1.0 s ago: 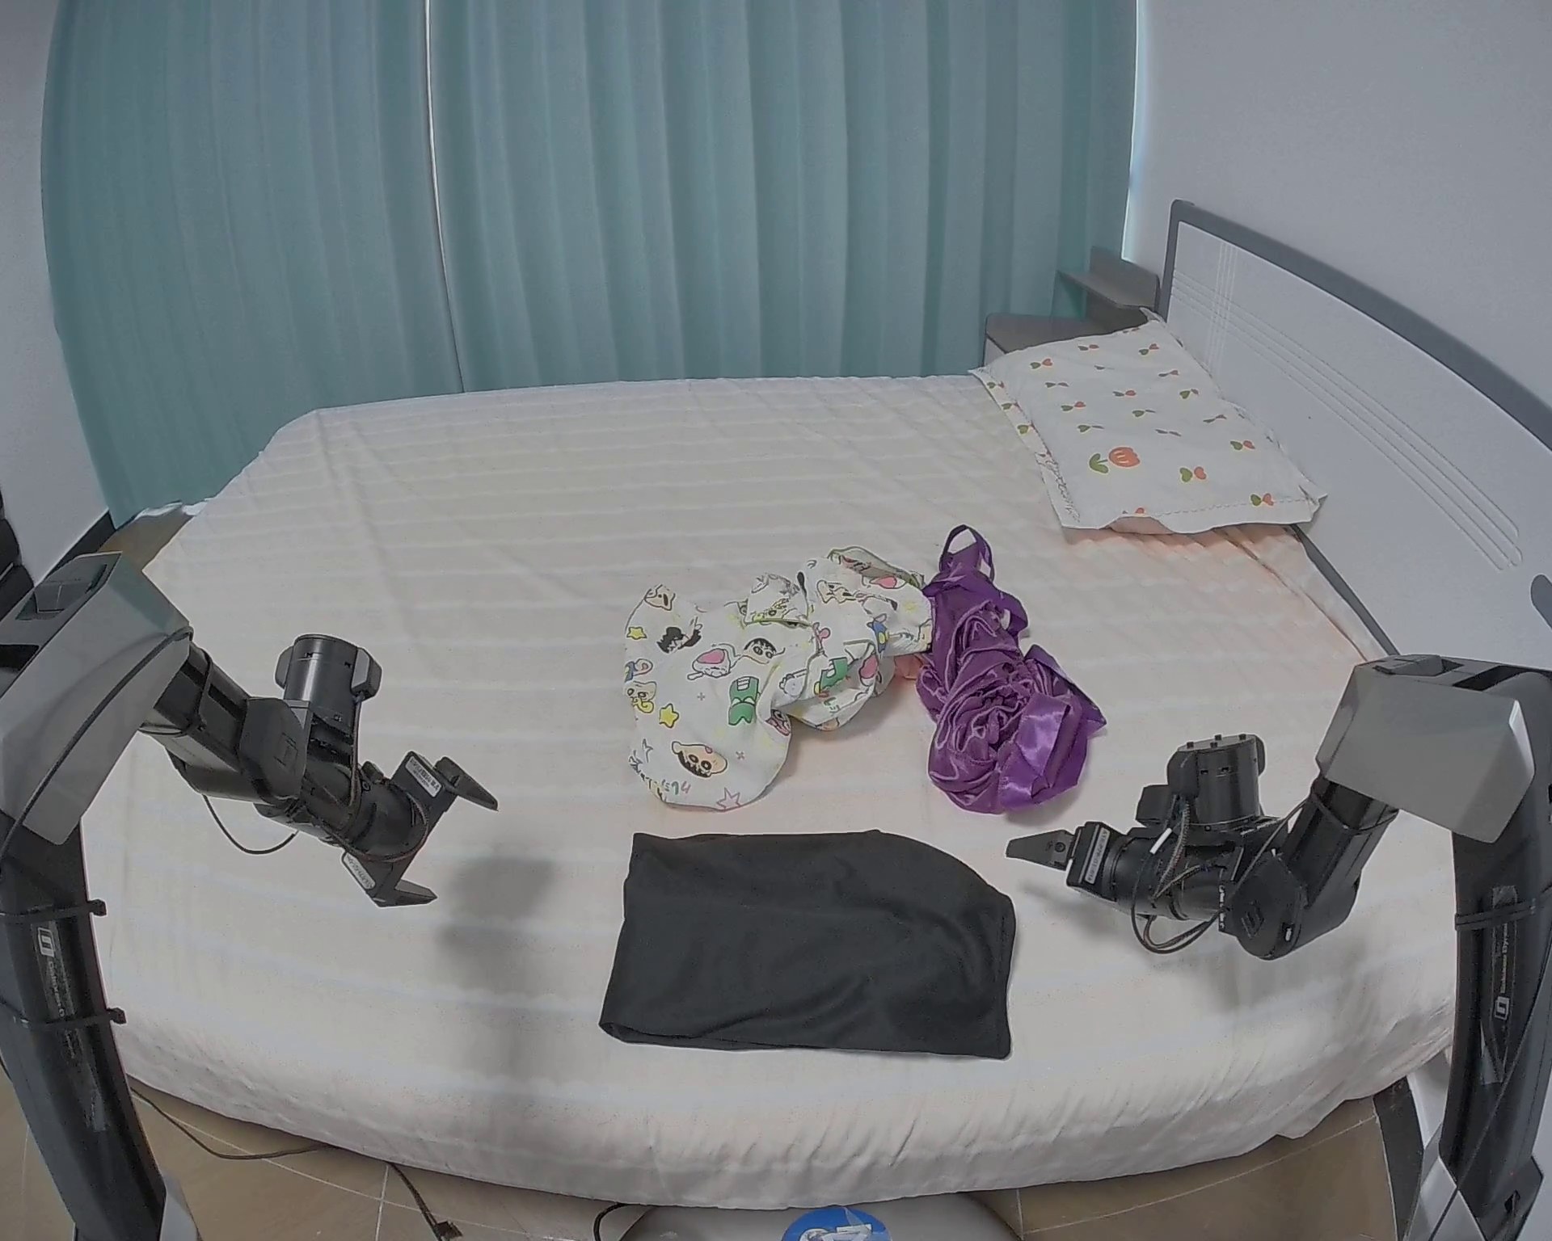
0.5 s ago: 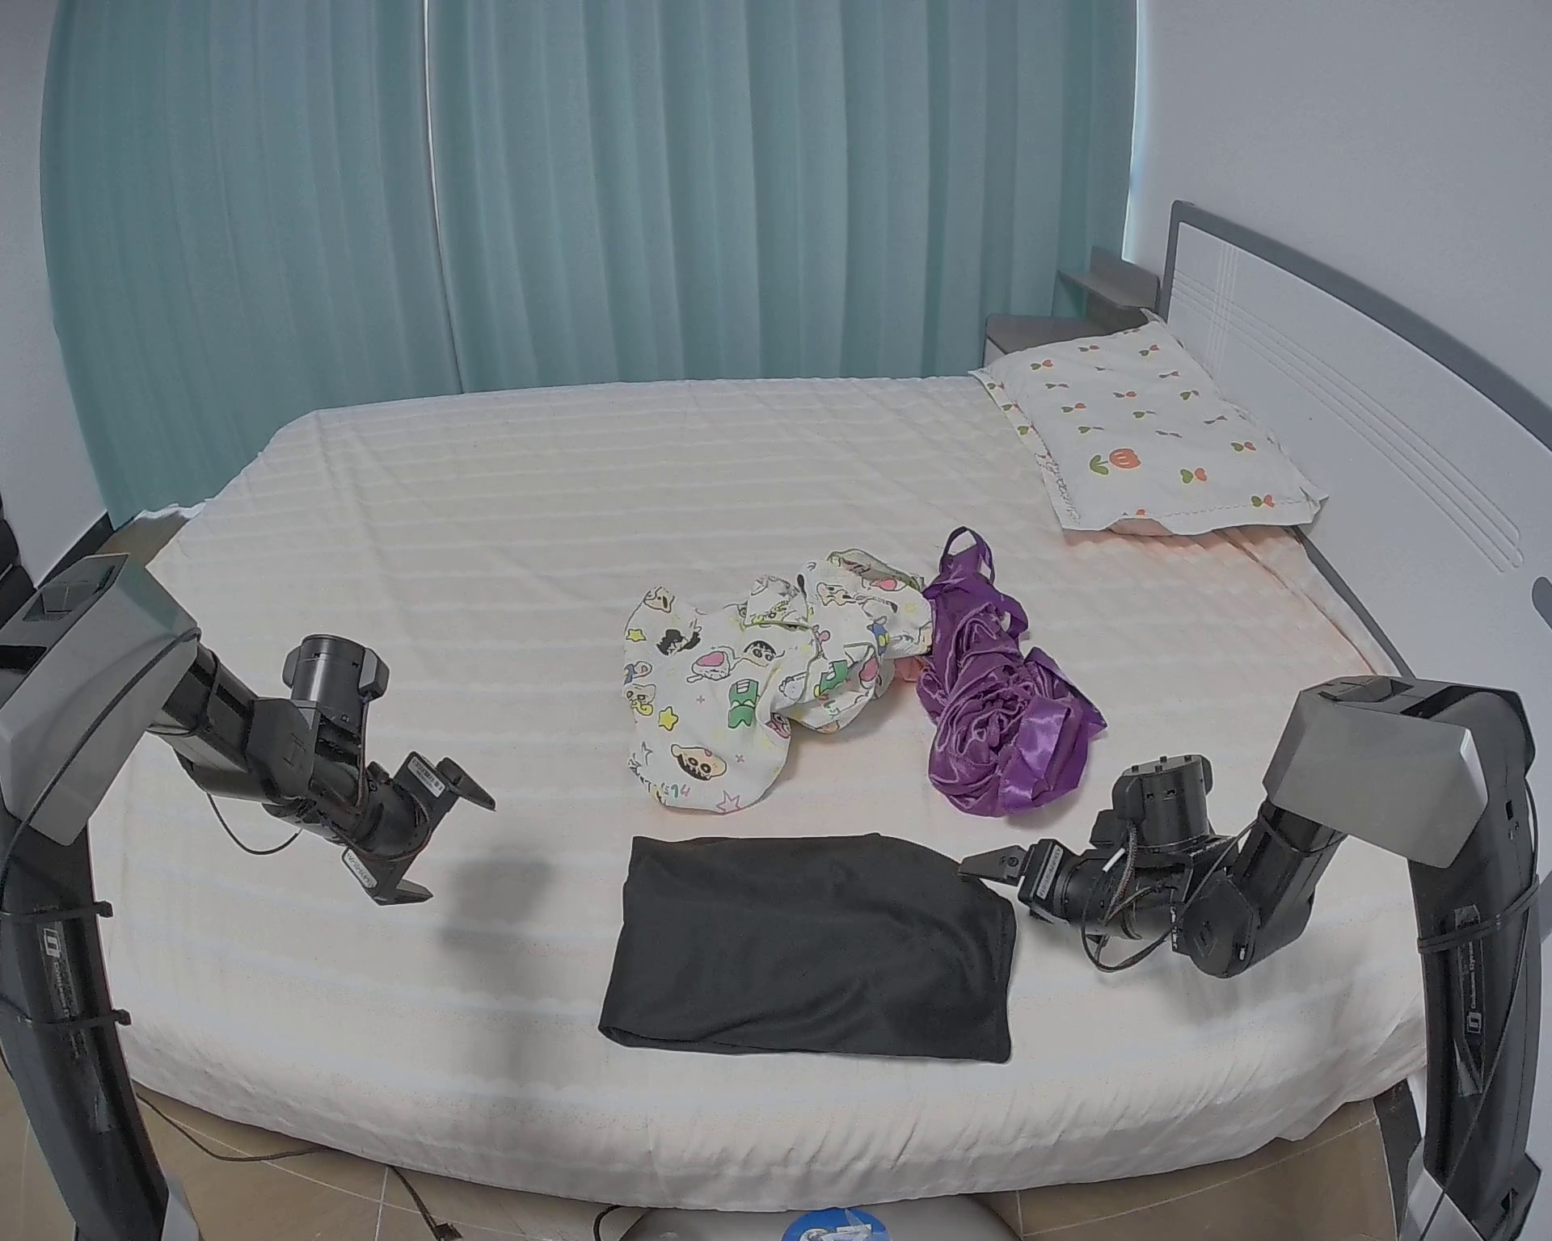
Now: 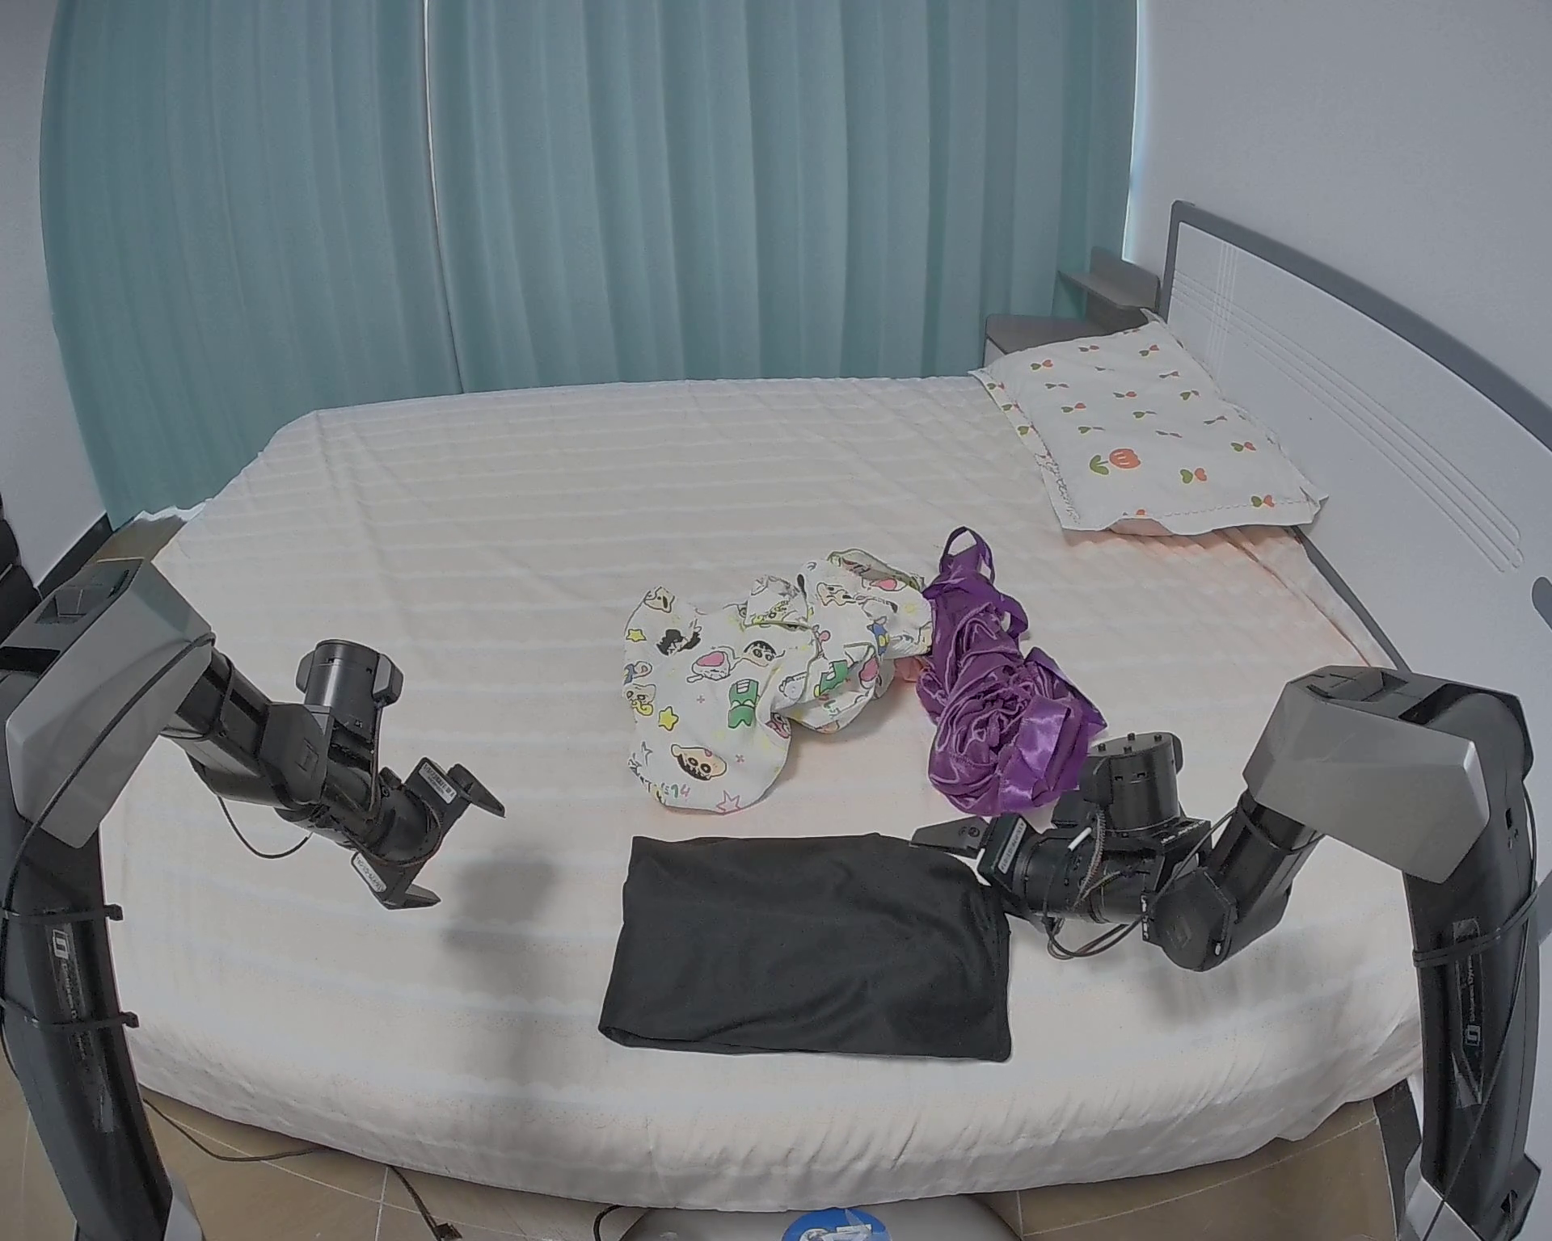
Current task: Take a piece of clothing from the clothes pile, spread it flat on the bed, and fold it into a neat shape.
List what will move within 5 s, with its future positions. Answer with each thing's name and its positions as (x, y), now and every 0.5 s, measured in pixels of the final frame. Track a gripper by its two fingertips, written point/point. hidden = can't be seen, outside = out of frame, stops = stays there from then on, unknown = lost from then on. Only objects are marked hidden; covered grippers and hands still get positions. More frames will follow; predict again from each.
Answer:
robot's right gripper: (920, 821)/(979, 881) (969, 753)/(1026, 823) (968, 881)/(1047, 908) (961, 971)/(1043, 968) (989, 1001)/(995, 1000) (1009, 1012)/(1014, 1011) (979, 983)/(1061, 973) (951, 828)/(1019, 874) (945, 830)/(1012, 878) (997, 845)/(1001, 847) (997, 837)/(1020, 854)

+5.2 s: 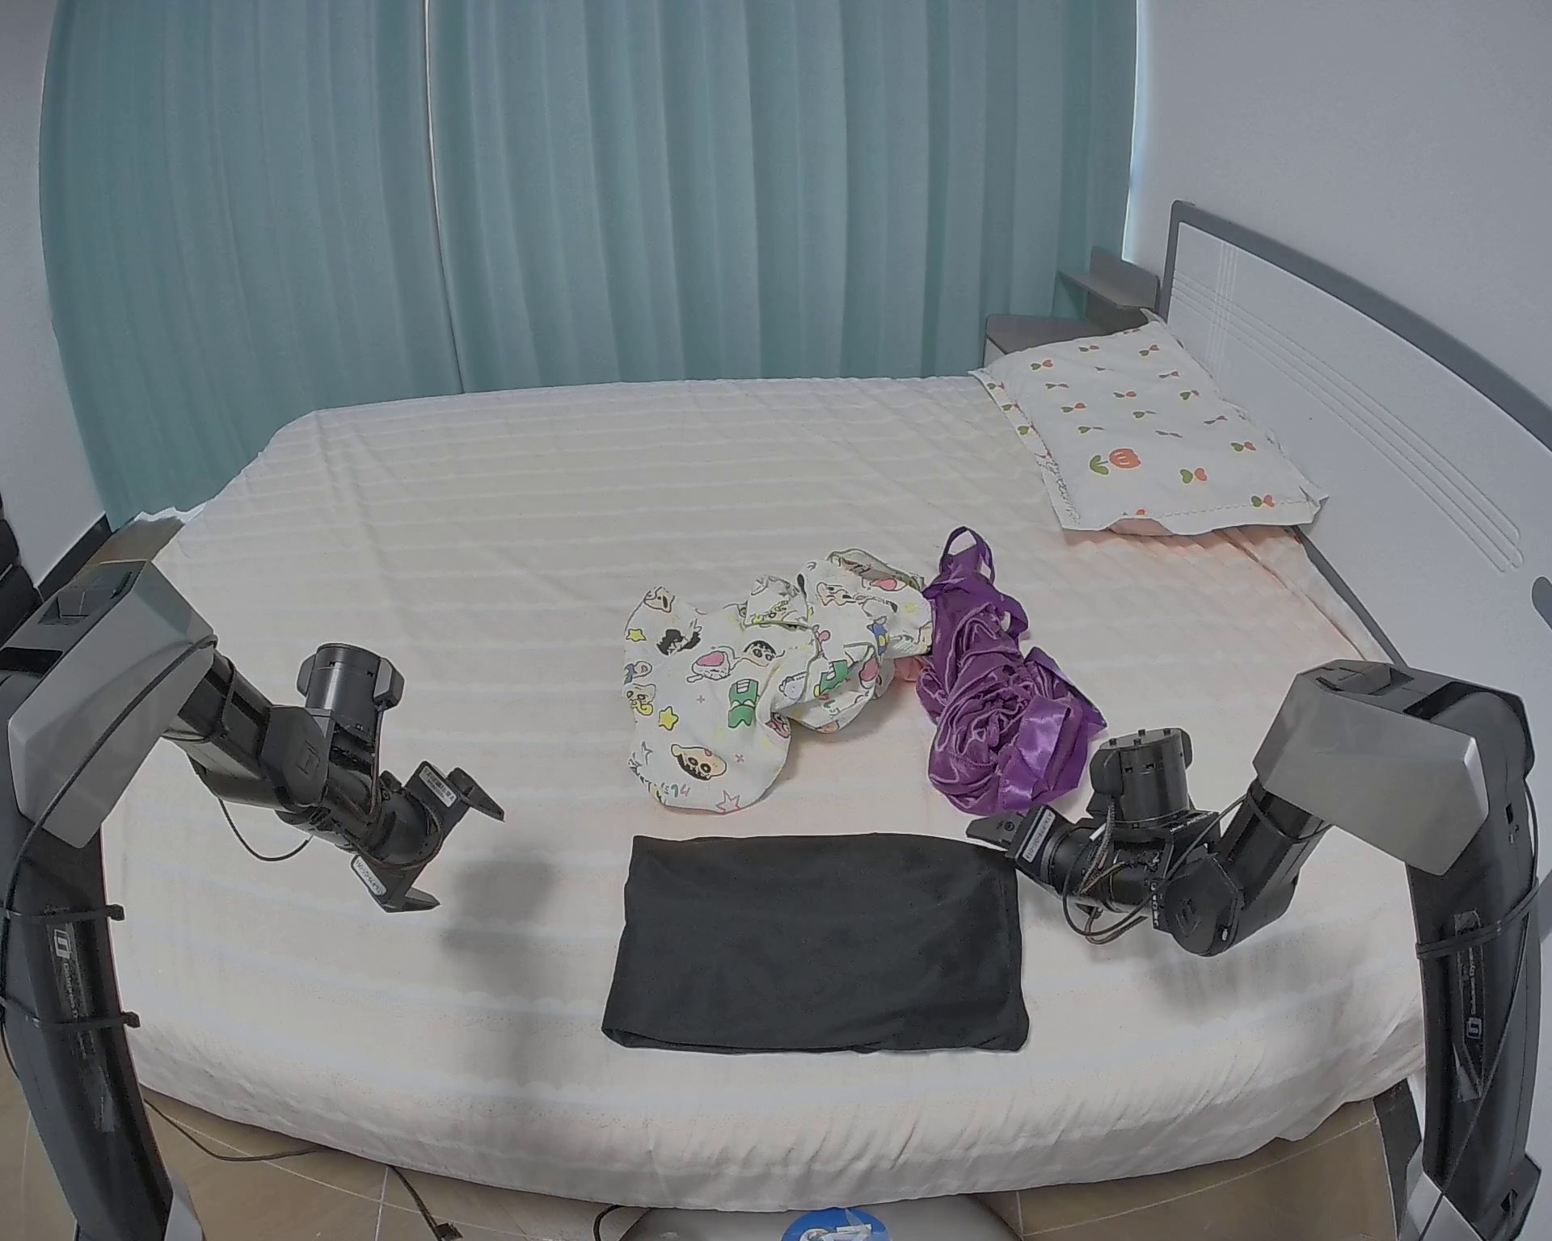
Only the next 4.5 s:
robot's left gripper: (438, 898)/(500, 816) (438, 896)/(497, 809) (355, 835)/(419, 736) (212, 825)/(273, 708) (58, 884)/(104, 801) outside/(59, 980) (32, 1022)/(122, 1033) (80, 1037)/(191, 1097) (71, 1036)/(175, 1086) (71, 1035)/(176, 1087)
robot's right gripper: (975, 817)/(1041, 866) (1017, 741)/(1089, 800) (1115, 662)/(1185, 733) (1296, 681)/(1369, 746) (1447, 874)/(1516, 881) (1473, 1027)/outside (1449, 1055)/(1536, 992) stops

